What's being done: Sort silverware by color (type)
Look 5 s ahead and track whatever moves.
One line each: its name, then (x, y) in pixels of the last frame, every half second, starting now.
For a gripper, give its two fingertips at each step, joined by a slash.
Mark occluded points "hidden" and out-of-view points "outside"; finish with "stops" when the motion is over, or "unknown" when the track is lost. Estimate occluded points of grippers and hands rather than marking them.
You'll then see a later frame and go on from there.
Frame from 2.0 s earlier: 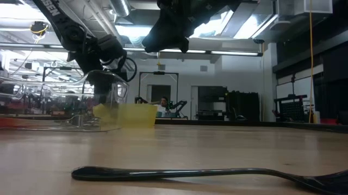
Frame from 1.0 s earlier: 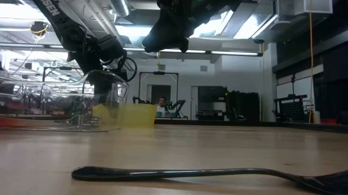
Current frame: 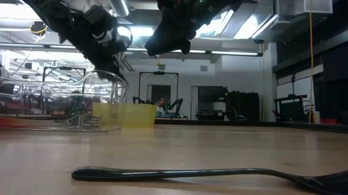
robot's left gripper: (127, 83)/(127, 85) (134, 71)/(134, 71) (135, 65)/(135, 65) (134, 60)/(133, 60) (133, 58)/(131, 58) (133, 57)/(131, 57) (133, 57)/(131, 57) (131, 59)/(129, 59) stops
robot's right gripper: (146, 48)/(148, 53) (145, 42)/(147, 48) (158, 46)/(159, 51) (215, 34)/(208, 42) (225, 43)/(221, 50) outside outside (256, 47)/(240, 67) (256, 108)/(241, 111) (267, 169)/(248, 158) (275, 192)/(253, 175)

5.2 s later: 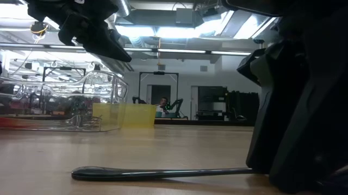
black metal fork: (217, 175) (221, 173) (219, 172) (190, 162) (174, 107) (146, 80) (134, 89) (129, 87) (101, 61) (88, 50) (88, 51)
robot's left gripper: (130, 60)/(128, 60) (130, 60)/(128, 60) (130, 60)/(128, 60) (131, 60)/(129, 60) (128, 58)/(127, 55) (108, 43)/(104, 36) (95, 35)/(89, 27) (103, 45)/(100, 40) (100, 54)/(99, 48) (100, 54)/(99, 48) (99, 52)/(99, 52)
robot's right gripper: (276, 193)/(254, 175) (269, 186)/(266, 184) (264, 183)/(263, 183) (234, 158)/(234, 158) (205, 103)/(205, 103) (172, 77)/(172, 77) (156, 82)/(156, 82) (144, 81)/(144, 81) (114, 57)/(114, 57) (107, 47)/(107, 47) (107, 48)/(107, 48)

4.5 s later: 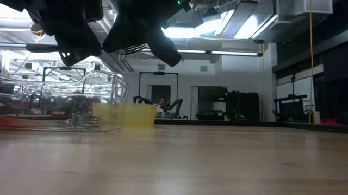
black metal fork: (88, 49) (88, 52) (88, 52) (89, 51) (73, 36) hidden hidden hidden hidden hidden hidden
robot's left gripper: (100, 54)/(99, 48) (99, 52)/(99, 52) (99, 52)/(99, 52) (100, 52)/(100, 52) (53, 26)/(53, 26) outside outside outside outside outside outside
robot's right gripper: (107, 47)/(107, 47) (107, 48)/(107, 48) (107, 48)/(107, 47) (109, 50)/(107, 44) (135, 38)/(132, 32) (160, 57)/(156, 52) stops

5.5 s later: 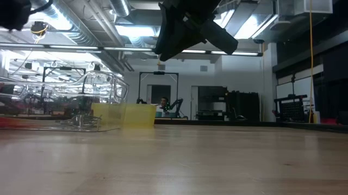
robot's left gripper: outside (27, 1)/(27, 1) outside outside (140, 4)/(140, 4) (140, 17)/(140, 17) (136, 25)/(136, 25) (116, 43)/(116, 43) (111, 32)/(111, 32) (102, 19)/(102, 19) (100, 34)/(100, 34)
robot's right gripper: (161, 58)/(157, 53) (154, 53)/(151, 48) (142, 11)/(142, 10) outside outside outside (258, 6)/(258, 6) (271, 23)/(271, 24) (283, 28)/(282, 28) (286, 36)/(286, 36) (285, 43)/(285, 43)

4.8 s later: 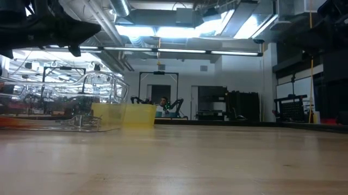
robot's left gripper: (101, 28)/(101, 28) (97, 42)/(97, 42) (95, 50)/(95, 50) (93, 56)/(93, 56) stops
robot's right gripper: (285, 40)/(285, 41) (286, 44)/(286, 44) (287, 40)/(287, 40) (287, 40)/(287, 40) (288, 40)/(288, 40) (288, 40)/(288, 40) (288, 40)/(288, 40) (288, 40)/(288, 41) (288, 40)/(288, 41) (288, 41)/(288, 41) (280, 46)/(280, 46)

